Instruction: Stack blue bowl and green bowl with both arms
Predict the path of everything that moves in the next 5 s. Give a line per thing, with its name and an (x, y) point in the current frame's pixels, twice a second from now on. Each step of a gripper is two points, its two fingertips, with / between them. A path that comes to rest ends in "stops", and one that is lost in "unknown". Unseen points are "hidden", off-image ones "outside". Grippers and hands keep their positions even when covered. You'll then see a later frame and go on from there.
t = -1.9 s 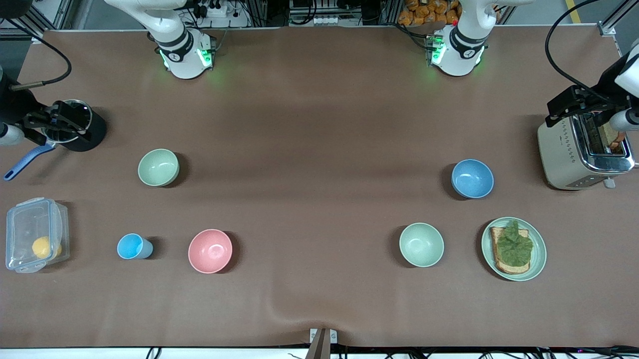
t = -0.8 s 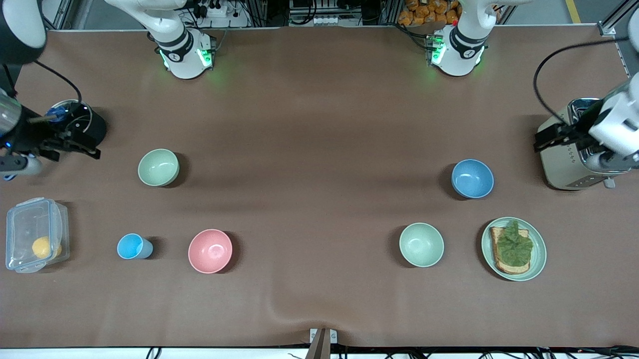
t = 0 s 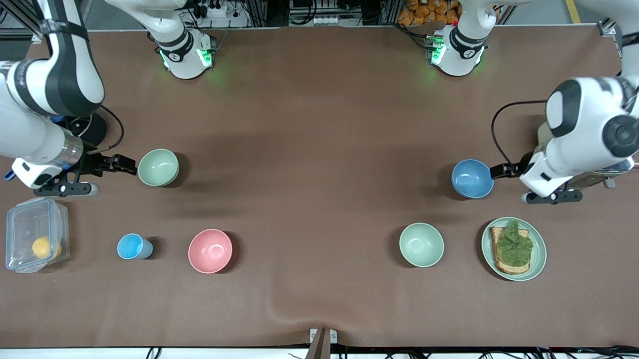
light green bowl: (159, 168) (159, 168) (159, 168) (159, 168) (160, 168) (167, 169) (184, 169) (215, 166) (257, 163) (296, 160) (326, 158)
blue bowl: (472, 178) (472, 178) (472, 178) (472, 178) (472, 178) (472, 178) (470, 180) (470, 185) (470, 190) (468, 192) (459, 192)
robot's left gripper: (494, 177)/(525, 175) (480, 190)/(509, 188) (481, 186)/(507, 183) (478, 181)/(504, 178) (477, 179)/(498, 177) (482, 179)/(492, 178) (487, 179)/(489, 179) (484, 185)/(486, 185) (495, 191)/(497, 191) (491, 193)/(493, 193) (482, 193)/(484, 193)
robot's right gripper: (103, 174)/(134, 172) (112, 176)/(140, 173) (125, 181)/(150, 179) (130, 180)/(150, 178) (138, 178)/(150, 176) (146, 174)/(147, 174) (163, 169)/(164, 169) (195, 162)/(197, 162) (242, 155)/(243, 156) (281, 151)/(282, 152) (313, 148)/(314, 149)

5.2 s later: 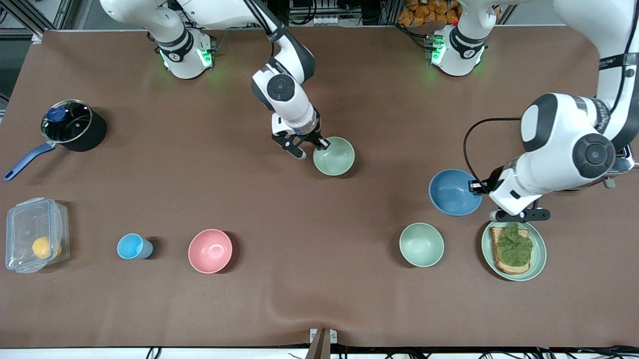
blue bowl: (455, 191) (440, 188) (424, 185) (404, 178) (388, 171) (365, 161) (352, 156) (341, 154) stops
robot's left gripper: (476, 192)/(477, 192) (454, 186)/(456, 186) (443, 183)/(445, 183) (423, 175)/(425, 175) (407, 167)/(409, 167) (383, 158)/(385, 158) (370, 152)/(372, 152) (359, 149)/(360, 148) stops
robot's right gripper: (319, 147)/(320, 148) (324, 147)/(325, 148) (324, 147)/(329, 150) (319, 143)/(337, 156) (305, 145)/(321, 163) (293, 155)/(302, 177) (301, 160)/(306, 183) (304, 160)/(308, 184) stops

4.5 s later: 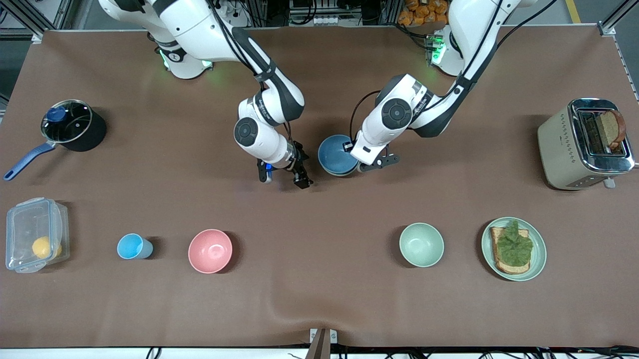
robot's left gripper: (355, 150)/(356, 149) (355, 150)/(356, 150) (351, 155)/(364, 151) (355, 161)/(380, 153) (403, 172)/(433, 163) (448, 173)/(481, 165) (472, 169)/(507, 161) (503, 162)/(542, 156) (523, 153)/(563, 148) (523, 148)/(564, 143) (522, 143)/(562, 138)
robot's right gripper: (307, 159)/(311, 182) (307, 159)/(311, 182) (307, 159)/(311, 182) (307, 158)/(311, 181) (280, 150)/(289, 174) (231, 142)/(245, 166) (164, 143)/(184, 164) (94, 147)/(119, 163) (76, 131)/(106, 144) (57, 114)/(94, 122) (63, 126)/(100, 131)

